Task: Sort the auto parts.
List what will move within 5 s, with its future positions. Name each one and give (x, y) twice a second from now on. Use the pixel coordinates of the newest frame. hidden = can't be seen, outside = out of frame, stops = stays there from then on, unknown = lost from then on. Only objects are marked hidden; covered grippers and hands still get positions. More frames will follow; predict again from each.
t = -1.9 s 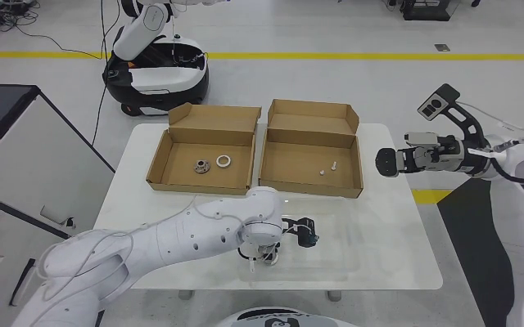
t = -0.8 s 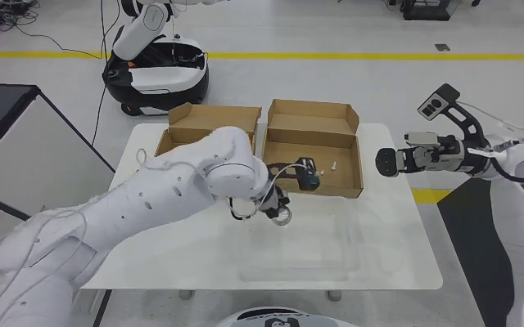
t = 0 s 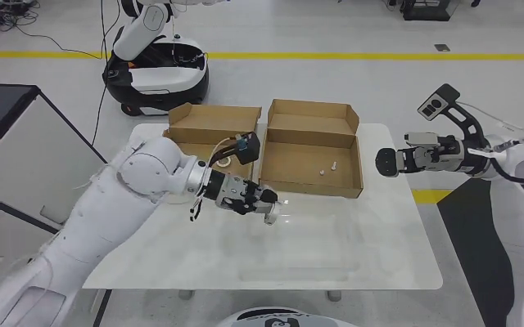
white metal ring: (273, 213) (265, 177) (236, 151) (158, 116) (161, 116) (183, 126) (166, 122) (199, 134) (188, 129) (207, 136) (237, 148)
robot's left gripper: (268, 205) (264, 171) (236, 144) (177, 109) (165, 111) (223, 138) (175, 120) (218, 136) (201, 129) (200, 127) (232, 139)

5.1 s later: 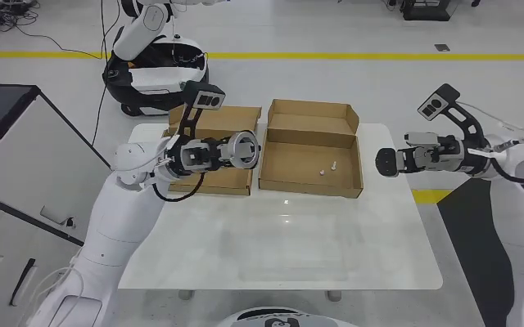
white metal ring: (243, 150) (254, 141) (249, 146) (233, 150) (205, 147) (186, 157) (184, 163) (183, 165) (182, 168) (181, 169) hidden
robot's left gripper: (247, 150) (257, 140) (242, 144) (228, 152) (196, 140) (177, 155) (179, 158) (178, 161) (177, 164) (177, 153) (201, 145)

